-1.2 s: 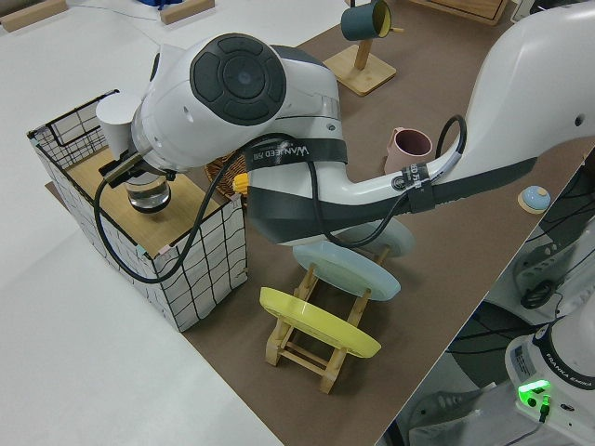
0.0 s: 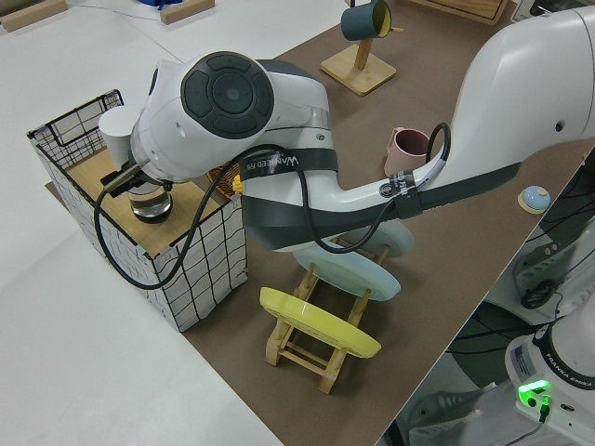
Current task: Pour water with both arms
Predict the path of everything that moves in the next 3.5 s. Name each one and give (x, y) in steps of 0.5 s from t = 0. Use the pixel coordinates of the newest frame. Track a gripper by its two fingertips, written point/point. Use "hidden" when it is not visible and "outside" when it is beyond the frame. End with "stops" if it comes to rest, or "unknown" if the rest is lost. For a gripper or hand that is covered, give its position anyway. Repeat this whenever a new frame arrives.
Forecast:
robot's left gripper: (154, 163)/(120, 183) (158, 154)/(110, 183) (156, 147)/(103, 177) (189, 146)/(137, 179) (234, 157)/(181, 189) (304, 114)/(253, 142) (363, 56)/(320, 77) (411, 30)/(375, 47)

